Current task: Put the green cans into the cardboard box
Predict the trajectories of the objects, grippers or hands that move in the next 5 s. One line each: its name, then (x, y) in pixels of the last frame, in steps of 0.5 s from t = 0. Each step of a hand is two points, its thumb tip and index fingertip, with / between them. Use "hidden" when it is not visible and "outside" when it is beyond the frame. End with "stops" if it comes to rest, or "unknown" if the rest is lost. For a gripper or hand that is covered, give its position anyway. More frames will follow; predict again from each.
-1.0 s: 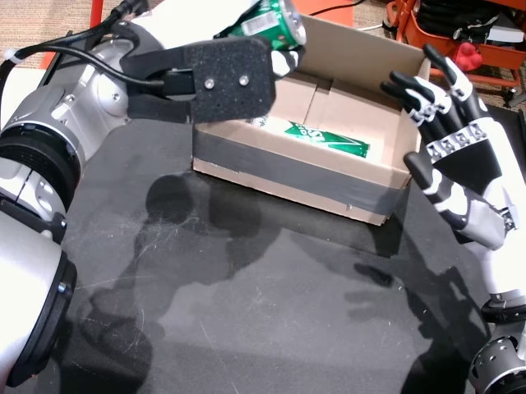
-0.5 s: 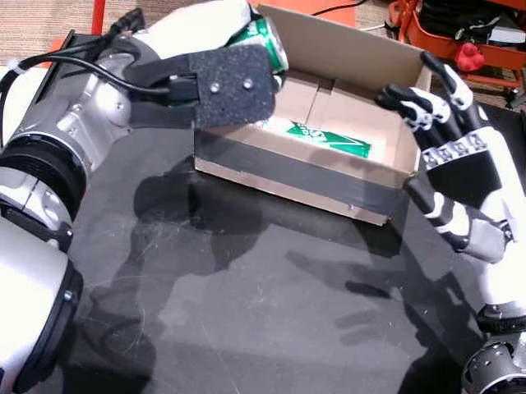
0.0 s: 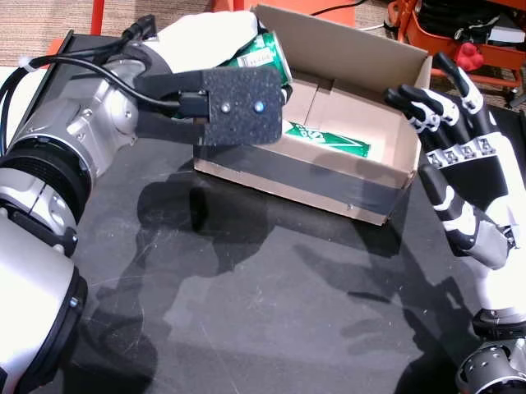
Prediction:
green and silver soda can: (238, 69) (237, 79) (236, 89) (231, 90) (225, 89) (217, 90) (209, 90) (205, 84) (212, 55) (222, 20) (264, 15)
green soda can with stars: (316, 143) (316, 146) (316, 149) (315, 149) (313, 148) (306, 155) (296, 165) (292, 166) (306, 142) (324, 112) (333, 111)
open cardboard box: (311, 117) (313, 118) (314, 119) (312, 119) (310, 119) (306, 125) (303, 134) (301, 136) (302, 136) (302, 136) (309, 135)
left robot hand: (288, 90)/(267, 34) (289, 111)/(277, 53) (289, 131)/(286, 72) (290, 131)/(284, 77) (284, 131)/(278, 76) (275, 118)/(269, 69) (263, 117)/(261, 60) (255, 114)/(258, 56) (258, 84)/(266, 33) (263, 48)/(277, 4) (306, 49)/(308, 4)
right robot hand: (424, 169)/(385, 95) (421, 176)/(383, 95) (418, 183)/(381, 95) (408, 198)/(377, 94) (402, 199)/(366, 86) (414, 187)/(371, 73) (425, 165)/(376, 63) (420, 159)/(376, 66) (396, 133)/(369, 68) (367, 101)/(360, 69) (344, 152)/(346, 112)

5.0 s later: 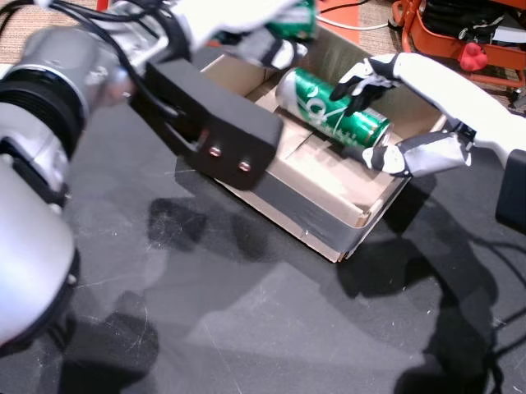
green and silver soda can: (264, 15) (297, 69) (292, 126) (278, 125) (281, 118) (281, 116) (284, 116) (288, 117) (281, 118) (277, 120) (282, 120)
green soda can with stars: (333, 111) (321, 131) (325, 128) (339, 130) (350, 126) (348, 125) (351, 125) (355, 126) (348, 126) (343, 128) (348, 129)
open cardboard box: (309, 135) (302, 136) (299, 138) (294, 138) (293, 138) (293, 138) (296, 138) (301, 139) (294, 139) (291, 139) (295, 140)
left robot hand: (306, 49)/(308, 4) (339, 111)/(358, 45) (336, 169)/(357, 105) (321, 198)/(350, 112) (306, 175)/(347, 79) outside outside (101, 76)/(128, 50) (72, 15)/(118, 15) (29, 46)/(26, 1) outside
right robot hand: (344, 152)/(346, 112) (338, 168)/(339, 131) (338, 162)/(332, 139) (331, 156)/(323, 141) (331, 140)/(323, 137) (339, 121)/(322, 128) (343, 100)/(326, 95) (345, 79)/(332, 57) (406, 81)/(408, 35) outside outside

